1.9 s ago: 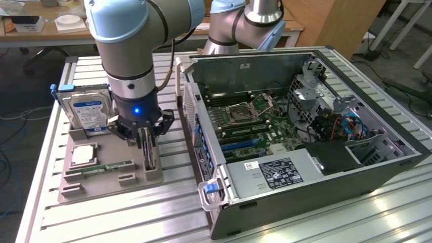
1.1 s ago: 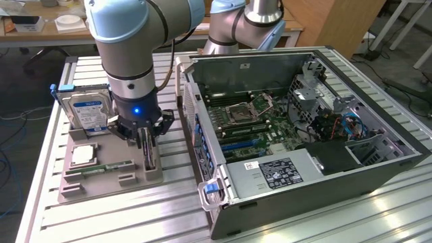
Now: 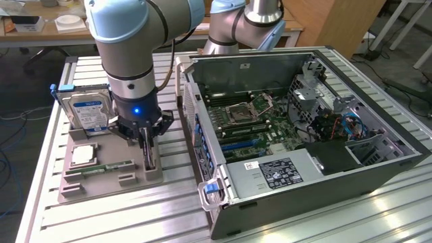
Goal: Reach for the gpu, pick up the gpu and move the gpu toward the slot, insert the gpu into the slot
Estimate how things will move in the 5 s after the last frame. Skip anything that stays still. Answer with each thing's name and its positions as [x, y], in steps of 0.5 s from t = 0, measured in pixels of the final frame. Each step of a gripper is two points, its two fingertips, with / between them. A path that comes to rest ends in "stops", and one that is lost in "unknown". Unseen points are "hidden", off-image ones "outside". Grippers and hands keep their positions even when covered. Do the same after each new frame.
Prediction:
graphics card: [146, 144] [146, 144] [146, 144] [146, 144] [146, 142] [145, 141] [145, 138] [144, 134] [143, 129] [142, 124] [141, 119]
gripper: [152, 145]/[143, 147] [151, 145]/[143, 147] [151, 146]/[144, 147] [151, 146]/[144, 147] [151, 145]/[143, 146] [150, 143]/[143, 144] [150, 140]/[142, 142] [149, 137]/[142, 138] [149, 133]/[141, 134] [148, 129]/[140, 130] [147, 124]/[139, 125]

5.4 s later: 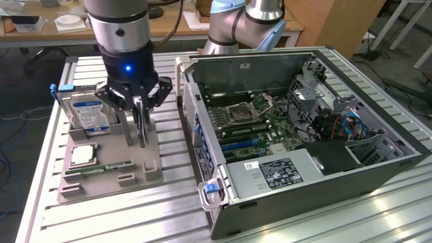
graphics card: [140, 115] [139, 108] [138, 101] [137, 94] [136, 87] [134, 82] [134, 82] [134, 81] [133, 79] [132, 75] [142, 73]
gripper: [146, 121]/[138, 122] [146, 116]/[137, 117] [145, 110]/[136, 111] [144, 104]/[135, 105] [143, 98]/[133, 99] [142, 94]/[132, 95] [141, 94]/[131, 95] [141, 94]/[131, 95] [141, 92]/[131, 93] [140, 88]/[130, 89] [141, 87]/[131, 88]

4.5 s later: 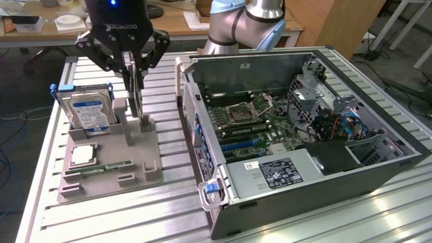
graphics card: [132, 75] [142, 73] [157, 72] [175, 72] [184, 71] [192, 71] [200, 70] [209, 70] [216, 70] [222, 69] [227, 69]
gripper: [140, 88]/[130, 89] [141, 87]/[131, 88] [166, 84]/[157, 85] [178, 83]/[168, 84] [186, 82]/[177, 83] [194, 81]/[185, 82] [201, 81]/[192, 81] [209, 80]/[200, 81] [216, 79]/[207, 80] [222, 79]/[213, 80] [226, 78]/[218, 79]

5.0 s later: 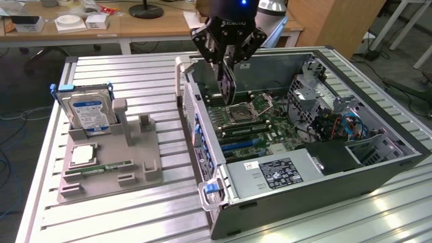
graphics card: [227, 69] [233, 68] [239, 68] [246, 68] [254, 68] [261, 68] [264, 68] [266, 69] stops
gripper: [226, 78]/[218, 79] [231, 78]/[223, 79] [238, 78]/[230, 78] [247, 77]/[239, 78] [255, 76]/[247, 77] [262, 75]/[255, 76] [267, 75]/[260, 76] [269, 75]/[262, 76] stops

